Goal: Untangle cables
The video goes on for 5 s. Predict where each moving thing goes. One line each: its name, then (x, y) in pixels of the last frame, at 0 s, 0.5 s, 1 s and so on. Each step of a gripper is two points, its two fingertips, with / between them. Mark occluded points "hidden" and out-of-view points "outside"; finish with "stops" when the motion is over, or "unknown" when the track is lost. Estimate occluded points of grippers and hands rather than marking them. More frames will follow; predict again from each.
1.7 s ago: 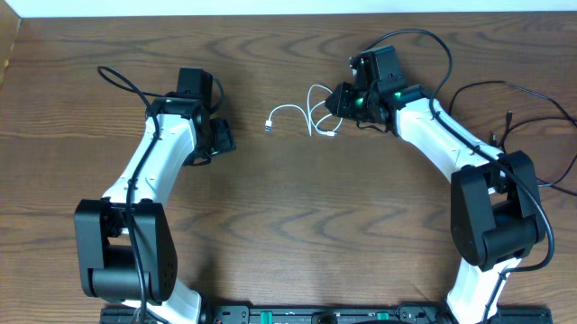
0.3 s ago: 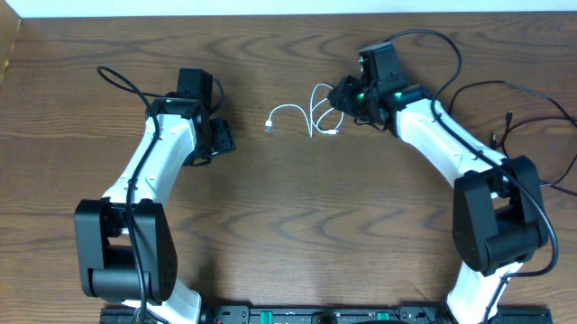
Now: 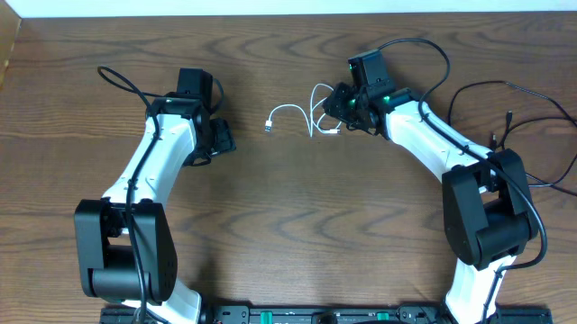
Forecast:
white USB cable: (312, 112) (312, 112) (312, 112) (341, 111) (429, 111) (517, 110) (527, 119) (529, 134) stops
robot's left gripper: (196, 154)/(225, 145) (196, 154)/(225, 145) (196, 154)/(225, 145) (196, 154)/(225, 145) (196, 154)/(225, 145) (196, 154)/(225, 145) (196, 154)/(225, 145) (196, 149)/(225, 140) (188, 114)/(220, 107) (175, 142)/(208, 135) (165, 169)/(200, 159)
robot's right gripper: (326, 103)/(337, 110) (332, 102)/(338, 106) (333, 109)/(333, 109) (372, 57)/(372, 57) outside outside outside (575, 59)/outside (444, 75)/(477, 74) (409, 122)/(454, 117) (418, 139)/(466, 135)

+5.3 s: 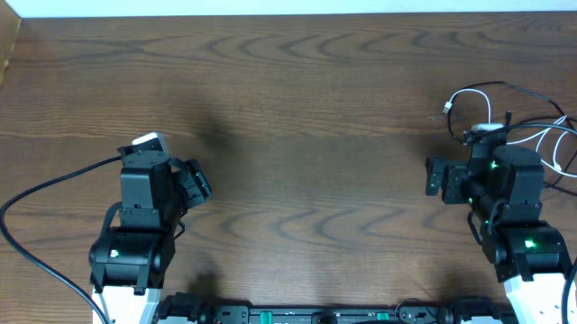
robot's right gripper: (429, 158)/(479, 157) (426, 172)/(476, 172) (428, 178)/(478, 178) (438, 165)/(491, 164) (450, 166)/(504, 168) (450, 171)/(505, 172) (433, 180)/(484, 180) stops

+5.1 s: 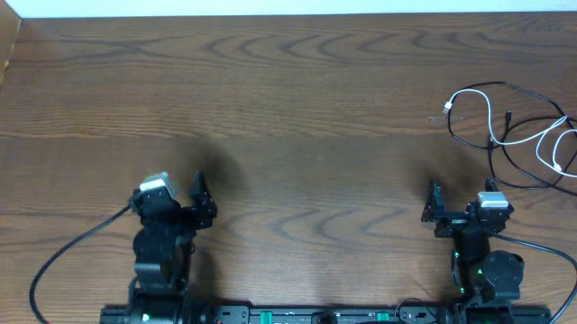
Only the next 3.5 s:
robot's left gripper: (167, 181)/(200, 173) (181, 176)/(229, 185) (190, 178)/(236, 191) stops

